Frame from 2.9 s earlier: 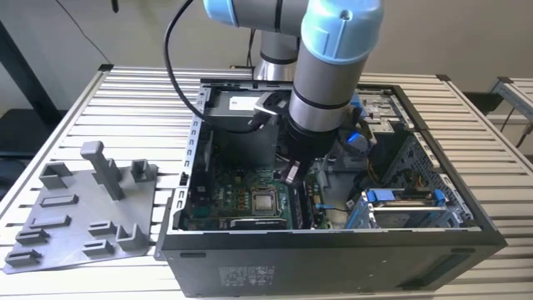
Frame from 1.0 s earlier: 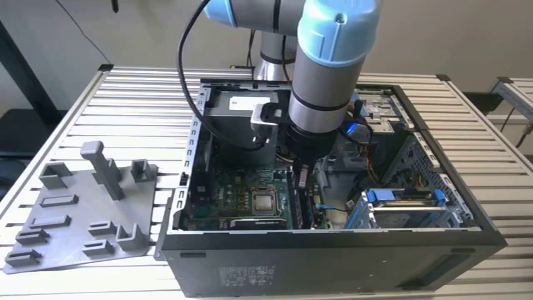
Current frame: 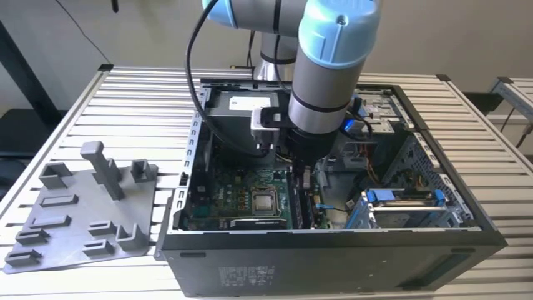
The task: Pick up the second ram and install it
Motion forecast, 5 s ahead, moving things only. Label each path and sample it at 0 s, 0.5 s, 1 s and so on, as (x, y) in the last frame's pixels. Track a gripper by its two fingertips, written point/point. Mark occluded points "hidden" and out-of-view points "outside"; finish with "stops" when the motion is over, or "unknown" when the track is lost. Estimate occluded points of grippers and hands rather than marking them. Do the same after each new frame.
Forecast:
gripper: (297, 184)/(297, 184) (297, 184)/(297, 184) (299, 185)/(299, 185) (300, 188)/(300, 188) (301, 191)/(301, 191) (301, 191)/(301, 191) (300, 193)/(300, 194) (299, 195)/(299, 196) (301, 189)/(301, 190) (303, 182)/(303, 182) (305, 174)/(305, 174)

